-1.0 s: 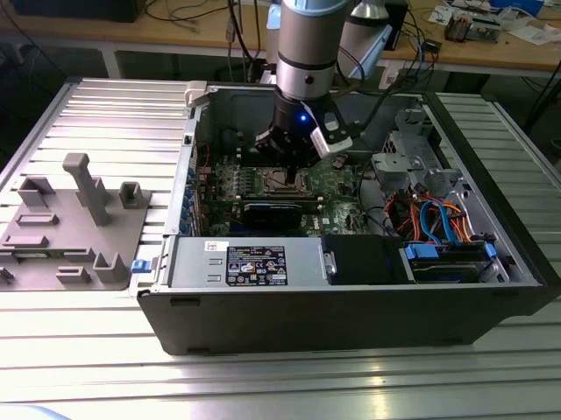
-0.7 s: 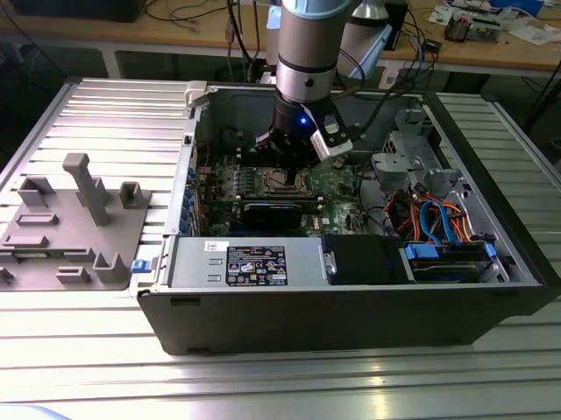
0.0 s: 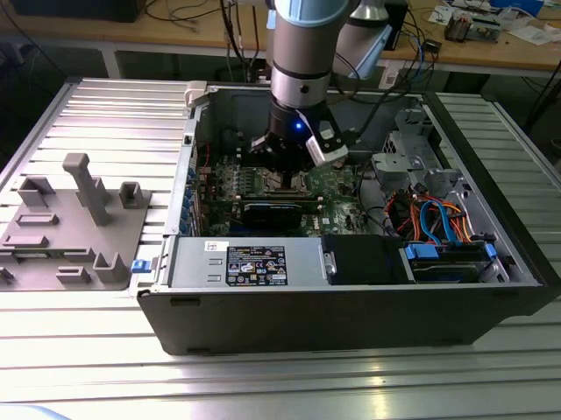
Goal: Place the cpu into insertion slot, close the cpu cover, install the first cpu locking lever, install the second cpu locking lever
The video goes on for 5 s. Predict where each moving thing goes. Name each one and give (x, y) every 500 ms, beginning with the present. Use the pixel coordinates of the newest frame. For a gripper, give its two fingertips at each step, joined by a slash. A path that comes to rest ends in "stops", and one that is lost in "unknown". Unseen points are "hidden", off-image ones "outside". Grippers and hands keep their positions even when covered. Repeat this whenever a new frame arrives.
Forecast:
metal cpu locking lever: (295, 189) (292, 190) (290, 191) (289, 192) (287, 193) (286, 193) stops
black robot gripper: (284, 188)/(288, 188) (279, 191)/(282, 191) (274, 193)/(278, 193) (272, 194)/(276, 194) (270, 196)/(274, 196) (269, 197)/(272, 197) (267, 197)/(270, 197) (266, 198)/(269, 198) (264, 198)/(267, 198) stops

